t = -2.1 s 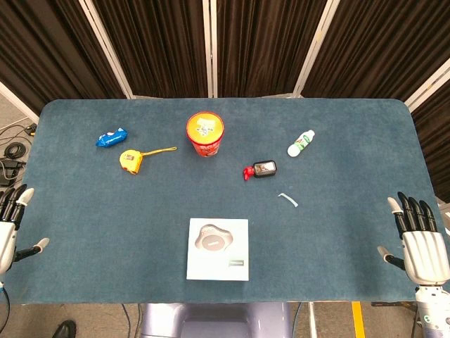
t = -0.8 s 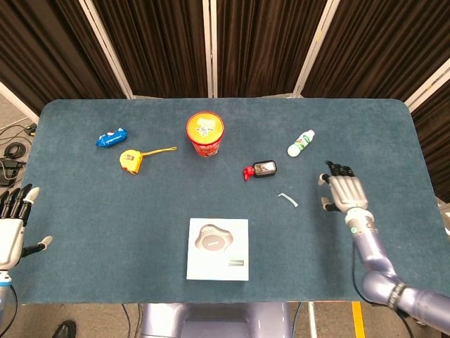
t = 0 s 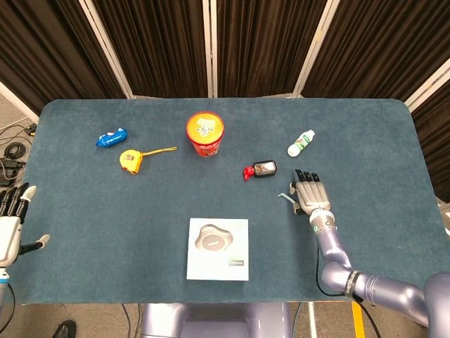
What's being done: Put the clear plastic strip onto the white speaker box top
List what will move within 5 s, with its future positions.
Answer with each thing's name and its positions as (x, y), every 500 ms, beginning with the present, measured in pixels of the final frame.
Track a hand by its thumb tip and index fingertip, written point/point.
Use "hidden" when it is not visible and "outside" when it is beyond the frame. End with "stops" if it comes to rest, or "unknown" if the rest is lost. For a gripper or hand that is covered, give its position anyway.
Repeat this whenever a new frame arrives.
clear plastic strip: (288, 199) (292, 198) (288, 206) (283, 201) (266, 210) (248, 234) (241, 244) stops
left robot hand: (48, 237)/(34, 187) (48, 237)/(34, 187) (48, 236)/(34, 187) (48, 236)/(34, 187) (48, 236)/(34, 187) (48, 236)/(34, 187) (48, 237)/(33, 187) (48, 237)/(34, 187) (61, 223)/(57, 181) (100, 206)/(113, 188) (156, 218)/(173, 221)
right robot hand: (295, 204)/(292, 192) (297, 204)/(295, 195) (294, 204)/(293, 199) (289, 199)/(288, 194) (271, 205)/(267, 199) (248, 225)/(241, 217) (236, 235)/(228, 225) (226, 229)/(208, 206) (267, 217)/(243, 180) (335, 222)/(319, 175) (363, 240)/(361, 190)

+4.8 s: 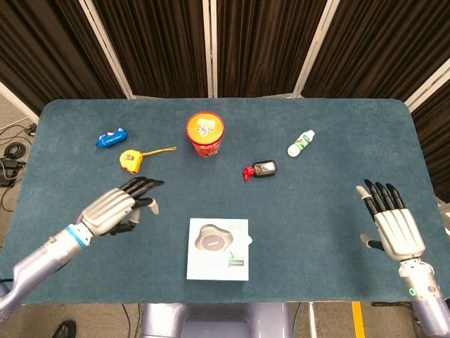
clear plastic strip: (241, 246) (241, 246) (241, 246) (241, 246) (241, 246) (238, 248) (234, 249) (232, 250) (231, 252) stops
left robot hand: (137, 212)/(156, 213) (181, 227)/(196, 231) (208, 239)/(221, 240) (226, 249)/(237, 249) (224, 252)/(235, 252) (221, 254)/(232, 254) (218, 254)/(229, 254) (216, 254)/(228, 255) (218, 257)/(228, 259) stops
right robot hand: (363, 237)/(358, 187) (364, 243)/(364, 193) (367, 241)/(369, 192) (370, 240)/(372, 190) (371, 239)/(374, 189) (372, 238)/(376, 188) stops

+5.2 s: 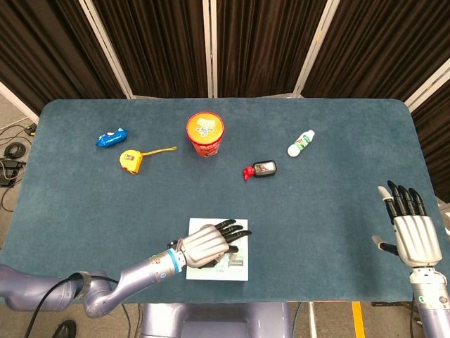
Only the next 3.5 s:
left robot hand: (221, 258)/(232, 260) (221, 258)/(231, 260) (218, 257)/(229, 258) (218, 257)/(228, 258) (219, 258)/(230, 259) (219, 258)/(230, 260) (216, 227)/(231, 227) (150, 208)/(160, 157)

